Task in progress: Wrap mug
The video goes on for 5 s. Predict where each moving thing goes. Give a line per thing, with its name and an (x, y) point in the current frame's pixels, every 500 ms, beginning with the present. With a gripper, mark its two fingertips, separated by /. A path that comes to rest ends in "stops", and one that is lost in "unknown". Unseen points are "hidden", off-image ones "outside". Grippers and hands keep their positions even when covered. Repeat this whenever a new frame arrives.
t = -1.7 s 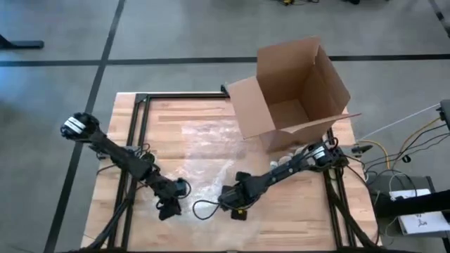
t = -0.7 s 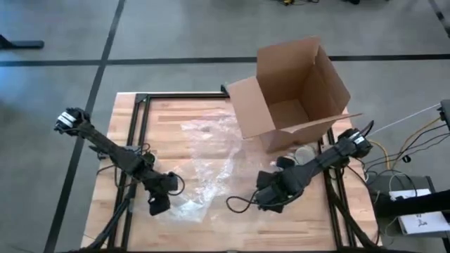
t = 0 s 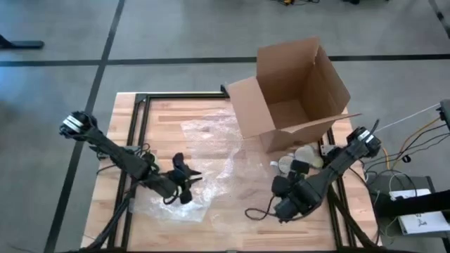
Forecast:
blue and white patterned mug: (284, 166) hidden hidden hidden hidden (241, 175) (223, 172) (220, 170) (222, 169) stops
right gripper: (281, 180)/(292, 183) (280, 171)/(289, 175) (278, 166)/(286, 169) (279, 167)/(284, 170) (268, 171)/(271, 174) (243, 177)/(244, 181) (227, 177)/(225, 181) stops

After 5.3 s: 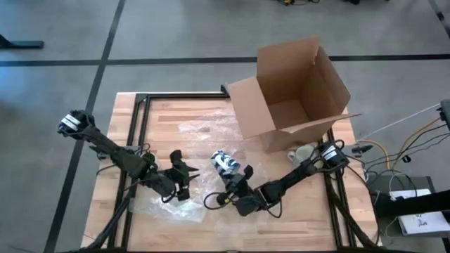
blue and white patterned mug: (225, 164) (220, 169) (219, 169) (220, 167) (226, 166) (232, 162) (232, 162) stops
right gripper: (228, 171)/(224, 174) (223, 176)/(219, 179) (224, 176)/(217, 179) (227, 172)/(219, 176) (233, 169)/(224, 175) (242, 162)/(232, 168) (242, 160)/(232, 167) (240, 164)/(231, 169) stops

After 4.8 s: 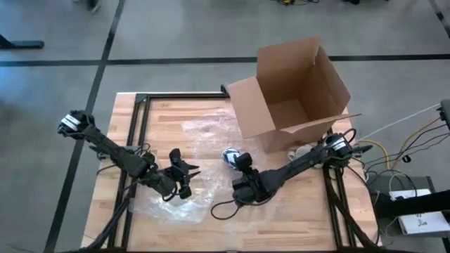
blue and white patterned mug: (233, 158) (229, 158) (229, 158) (229, 162) (228, 168) (228, 174) (226, 179) (226, 181) stops
pinkish bubble wrap sheet: (228, 170) (228, 169) (227, 168) (227, 169) (227, 171) (226, 174) (225, 177) (225, 179) stops
left gripper: (200, 167)/(201, 171) (200, 167)/(201, 171) (200, 167)/(201, 171) (200, 163)/(200, 169) (199, 158)/(199, 164) (199, 153)/(197, 159) (196, 145)/(195, 149) (197, 142)/(197, 145) (201, 142)/(202, 146) (205, 153)/(206, 158) (210, 172)/(211, 177)
right gripper: (239, 164)/(232, 168) (235, 164)/(229, 167) (233, 165)/(229, 167) (232, 169)/(228, 171) (232, 175)/(228, 177) (231, 181)/(227, 183) (233, 186)/(228, 188) (238, 193)/(232, 196) (246, 203)/(239, 205) (256, 209)/(248, 212) (265, 214)/(259, 218)

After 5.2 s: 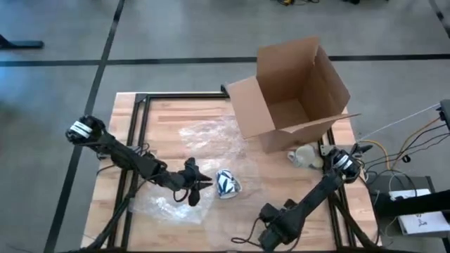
left gripper: (212, 179)/(213, 184) (211, 188)/(211, 194) (210, 189)/(210, 195) (210, 189)/(210, 194) (211, 187)/(211, 193) (210, 181)/(211, 186) (213, 193)/(213, 198) (218, 209)/(216, 216) (222, 216)/(218, 226) (222, 219)/(220, 226) (222, 221)/(221, 226)
right gripper: (269, 216)/(263, 220) (274, 221)/(268, 225) (268, 216)/(262, 220) (261, 219)/(255, 222) (254, 223)/(249, 224) (242, 224)/(238, 225) (234, 223)/(230, 224) (233, 222)/(229, 223) (234, 222)/(231, 223) (236, 221)/(233, 222) (238, 220)/(234, 221)

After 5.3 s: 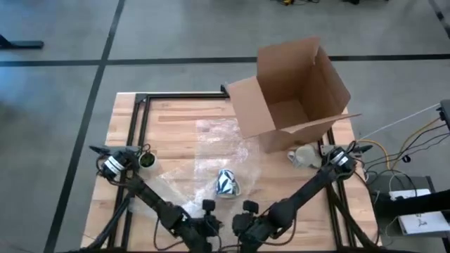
left gripper: (222, 223)/(222, 226) (207, 223)/(207, 226) (201, 226)/(201, 229) (198, 225)/(198, 228) (192, 227)/(194, 234) (195, 229)/(195, 237) (200, 227)/(197, 236) (203, 221)/(201, 230) (204, 217)/(202, 226) (202, 215)/(202, 224) (202, 209)/(200, 217)
right gripper: (239, 219)/(236, 220) (243, 202)/(240, 203) (234, 185)/(231, 187) (226, 181)/(223, 183) (219, 181)/(216, 183) (219, 181)/(216, 183) (226, 184)/(223, 187) (239, 190)/(236, 194) (248, 186)/(244, 191) (256, 186)/(249, 189) (253, 188)/(247, 190)

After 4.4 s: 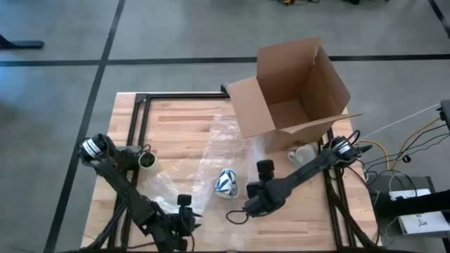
left gripper: (202, 216)/(202, 225) (202, 210)/(201, 218) (201, 204)/(199, 211) (201, 199)/(199, 206) (200, 195)/(199, 202) (200, 192)/(198, 199) (209, 184)/(208, 191) (222, 182)/(221, 187) (224, 179)/(223, 183) (224, 177)/(223, 181) (218, 173)/(217, 178)
right gripper: (257, 186)/(250, 189) (254, 187)/(247, 190) (251, 189)/(245, 191) (244, 188)/(239, 191) (247, 184)/(243, 187) (258, 185)/(254, 189) (260, 190)/(255, 193) (251, 191)/(247, 194) (239, 183)/(236, 186) (234, 177)/(231, 180) (227, 173)/(224, 176)

